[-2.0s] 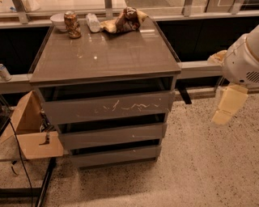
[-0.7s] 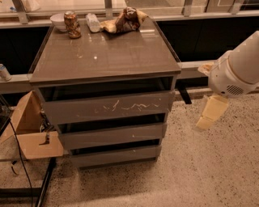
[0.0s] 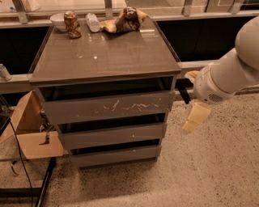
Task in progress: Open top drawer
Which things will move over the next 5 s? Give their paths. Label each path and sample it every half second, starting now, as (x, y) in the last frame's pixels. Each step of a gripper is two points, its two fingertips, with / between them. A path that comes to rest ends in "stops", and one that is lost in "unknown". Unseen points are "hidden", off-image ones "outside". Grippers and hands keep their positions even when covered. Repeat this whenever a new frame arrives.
robot gripper with yellow fingers: (186, 75)/(187, 131) (179, 81)/(179, 132) (175, 87)/(174, 134) (172, 88)/(170, 134) (165, 90)/(163, 135) (156, 89)/(156, 133) (148, 88)/(150, 131) (145, 87)/(147, 130) (143, 88)/(145, 129) (139, 88)/(141, 128) (137, 89)/(140, 128)

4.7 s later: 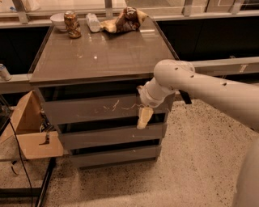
grey scratched drawer: (108, 102) (108, 102) (108, 102) (108, 102) (108, 103) (108, 105) (108, 107) (109, 109) stops
robot gripper with yellow fingers: (138, 88)/(140, 128) (137, 89)/(139, 128) (137, 89)/(140, 128) (138, 90)/(141, 129) (140, 91)/(142, 130) (142, 94)/(146, 132) (145, 97)/(150, 136) (148, 99)/(154, 139) (150, 100)/(157, 141) (147, 98)/(152, 126) (144, 99)/(146, 108)

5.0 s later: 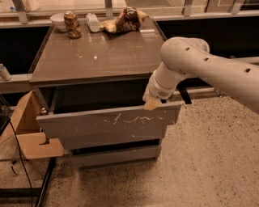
grey scratched drawer: (109, 110) (109, 110) (109, 110) (109, 110) (109, 110) (109, 110) (109, 111) (109, 111) (109, 111) (109, 111) (109, 118)
robot gripper with yellow fingers: (144, 99)/(146, 108) (142, 99)/(144, 105) (140, 98)/(141, 102) (136, 99)/(137, 103) (133, 97)/(134, 101) (131, 99)/(133, 103) (131, 101)/(132, 105) (130, 101)/(132, 106) (130, 101)/(132, 106) (131, 94)/(132, 107) (133, 88)/(135, 115)

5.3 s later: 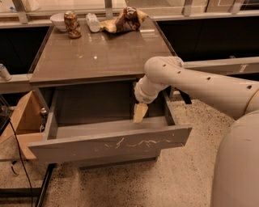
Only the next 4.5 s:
robot gripper with yellow fingers: (134, 84)/(137, 122) (132, 91)/(134, 116) (131, 99)/(132, 108) (131, 103)/(133, 108) (133, 105)/(134, 109) (136, 108)/(138, 112) (140, 111)/(142, 115) (141, 116)/(144, 120) (142, 118)/(144, 123) (142, 118)/(144, 123)

